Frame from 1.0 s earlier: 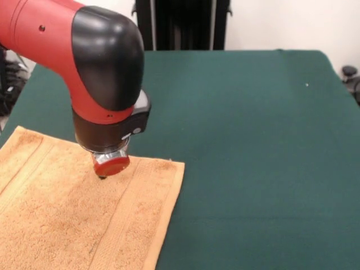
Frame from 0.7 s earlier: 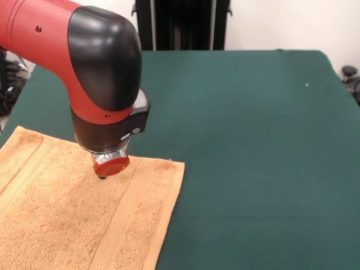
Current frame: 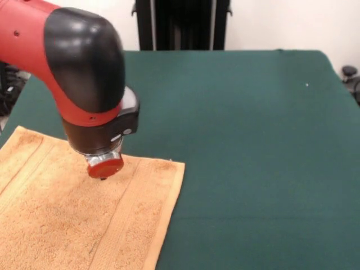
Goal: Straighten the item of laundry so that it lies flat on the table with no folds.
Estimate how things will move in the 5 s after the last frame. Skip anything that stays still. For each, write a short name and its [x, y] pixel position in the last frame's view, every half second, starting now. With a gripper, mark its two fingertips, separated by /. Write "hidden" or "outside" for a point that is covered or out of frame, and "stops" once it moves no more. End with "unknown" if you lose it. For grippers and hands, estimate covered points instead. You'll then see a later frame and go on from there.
orange towel: [72, 211] [72, 211] [72, 211] [78, 211] [85, 211] [91, 210] [99, 207] [102, 205] stops
gripper: [100, 175]/[100, 175] [101, 175]/[101, 175] [101, 176]/[101, 176] [106, 176]/[106, 176] [123, 176]/[123, 176] [138, 175]/[138, 175] [156, 166]/[156, 166] [178, 156]/[178, 156] [201, 145]/[201, 145] [217, 133]/[217, 133] [226, 120]/[226, 120]

